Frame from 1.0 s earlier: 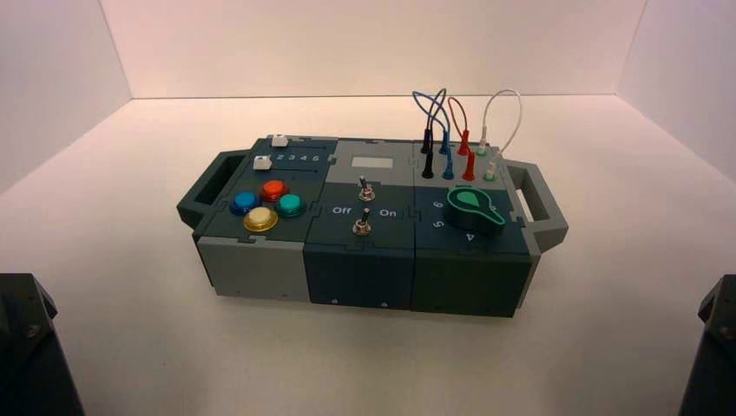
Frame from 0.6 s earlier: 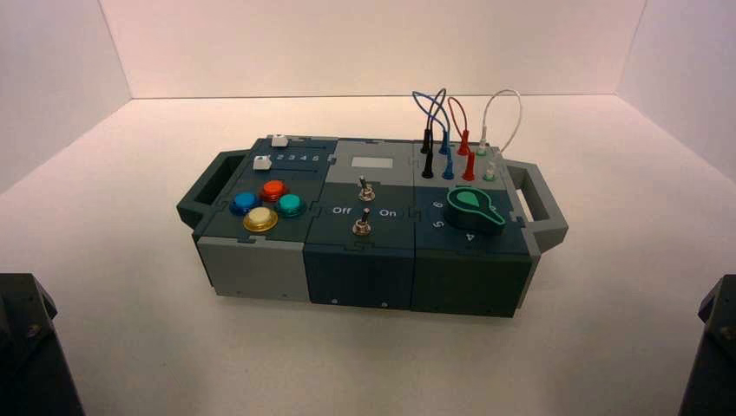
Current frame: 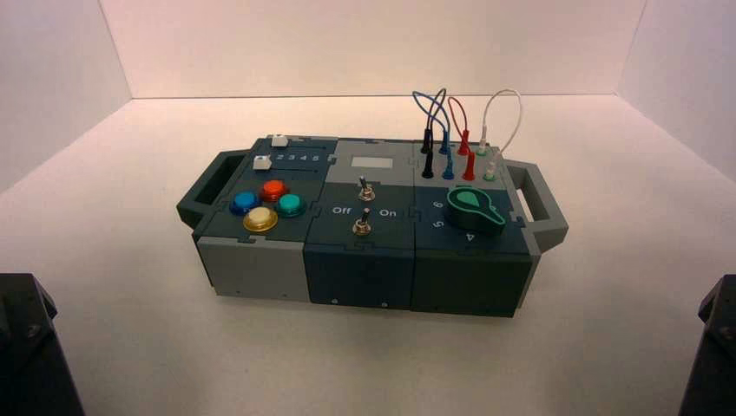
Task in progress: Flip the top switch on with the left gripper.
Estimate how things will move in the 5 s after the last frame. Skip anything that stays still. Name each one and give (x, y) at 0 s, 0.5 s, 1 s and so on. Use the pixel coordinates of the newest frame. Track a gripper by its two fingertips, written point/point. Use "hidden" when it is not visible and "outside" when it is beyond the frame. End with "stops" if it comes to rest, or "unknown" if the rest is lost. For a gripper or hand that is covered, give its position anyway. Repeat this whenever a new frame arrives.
left gripper: outside outside outside (214, 26)/(220, 24) (235, 67)/(240, 65) (260, 118)/(266, 117) (293, 142)/(299, 141) (317, 160)/(322, 160) (336, 183)/(341, 183) (338, 195)/(344, 195) (346, 191)/(351, 191)
right gripper: outside (569, 80)/(574, 84) (539, 141)/(545, 145) (531, 178)/(536, 180) (524, 188)/(530, 191) (519, 192)/(524, 195) stops

